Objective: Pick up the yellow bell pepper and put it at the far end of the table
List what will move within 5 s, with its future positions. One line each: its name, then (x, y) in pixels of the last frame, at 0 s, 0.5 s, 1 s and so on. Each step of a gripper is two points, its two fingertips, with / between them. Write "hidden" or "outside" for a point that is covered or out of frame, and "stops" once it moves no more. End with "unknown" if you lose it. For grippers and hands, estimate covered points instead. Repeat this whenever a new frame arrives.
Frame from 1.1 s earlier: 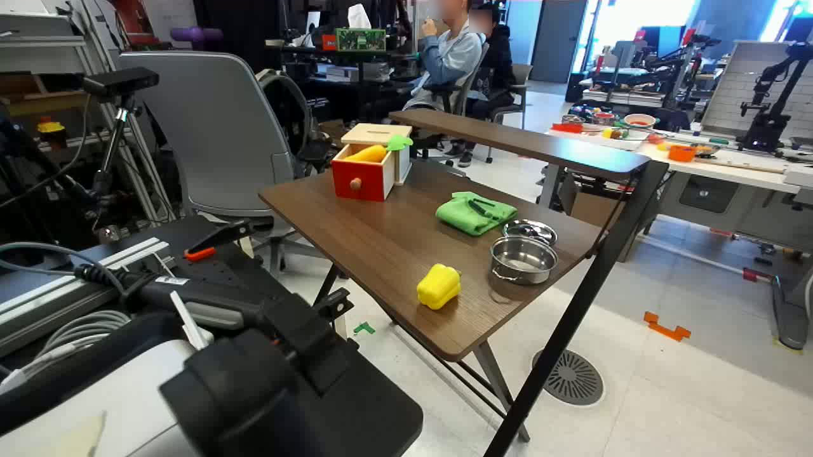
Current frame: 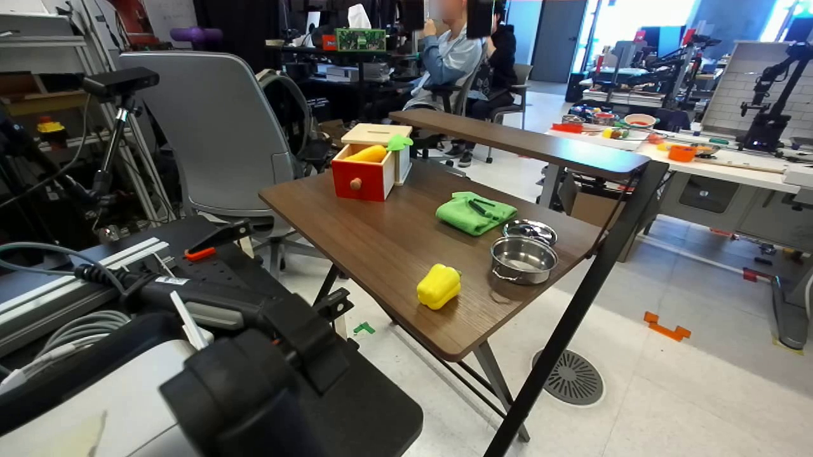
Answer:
yellow bell pepper: (438, 286) (438, 286) (438, 286) (438, 285) (427, 279) (433, 270) (455, 207) (461, 175) (448, 179) (442, 190) (443, 198)
gripper: (479, 35)/(418, 30) (459, 166)/(410, 144) (446, 238)/(403, 210) (453, 279)/(411, 247) (444, 287)/(416, 265) (448, 280)/(427, 262) (475, 208)/(454, 194) (478, 176)/(456, 165) (460, 184)/(440, 174) (454, 195)/(435, 185) (456, 204)/(436, 193)

